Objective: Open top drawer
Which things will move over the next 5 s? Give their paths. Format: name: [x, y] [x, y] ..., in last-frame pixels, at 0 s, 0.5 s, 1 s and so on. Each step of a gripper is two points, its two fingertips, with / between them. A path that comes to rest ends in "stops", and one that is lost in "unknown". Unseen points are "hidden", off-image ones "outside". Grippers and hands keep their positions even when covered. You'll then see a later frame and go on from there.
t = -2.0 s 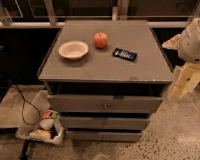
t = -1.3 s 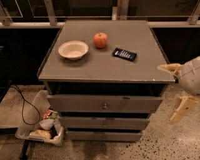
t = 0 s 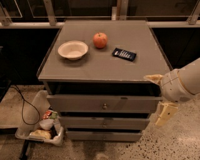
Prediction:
robot gripper: [144, 78]/[156, 126] [140, 84]/[150, 129] [139, 88]/[146, 132] [140, 86]/[143, 129] [137, 86]/[137, 127] [133, 87]/[133, 126] [132, 87]/[132, 125] [132, 88]/[131, 123] [132, 90]/[131, 121] [132, 92]/[130, 116] [131, 93]/[129, 107]

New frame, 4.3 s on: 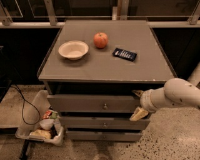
gray top drawer: [105, 97] [105, 98] [104, 99] [104, 99] [104, 100] [104, 100] [104, 100] [104, 101] [104, 102] [104, 103] [104, 104]
robot gripper: [132, 91]/[130, 120] [131, 93]/[130, 110] [131, 96]/[130, 107] [131, 97]/[130, 108] [131, 97]/[130, 112] [131, 98]/[130, 117] [131, 98]/[131, 122] [132, 100]/[131, 120] [132, 101]/[131, 118] [133, 103]/[132, 114] [133, 105]/[132, 116]

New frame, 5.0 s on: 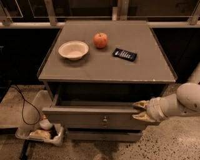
gray top drawer: [104, 104] [104, 104] [104, 104] [104, 105] [103, 106] [103, 107] [103, 108] [103, 109] [103, 109] [103, 110] [103, 111]
robot gripper: [133, 105]/[132, 116] [133, 105]/[132, 116] [132, 106]/[132, 118] [132, 107]/[131, 121] [131, 108]/[131, 123] [131, 112]/[132, 124] [131, 114]/[132, 126] [132, 114]/[132, 128] [131, 115]/[133, 133] [132, 116]/[134, 135] [133, 119]/[135, 131]

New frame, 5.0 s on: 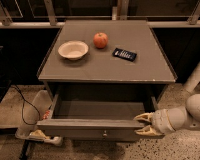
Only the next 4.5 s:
gray top drawer: [103, 111] [103, 112] [103, 113] [103, 113] [103, 114] [103, 117] [102, 119] [102, 120] stops
robot gripper: [133, 119]/[135, 131] [134, 121]/[135, 134] [134, 122]/[135, 135] [133, 122]/[135, 135] [134, 125]/[136, 139] [135, 130]/[137, 145] [137, 135]/[138, 151] [137, 136]/[138, 152] [137, 138]/[142, 156] [137, 139]/[146, 159]

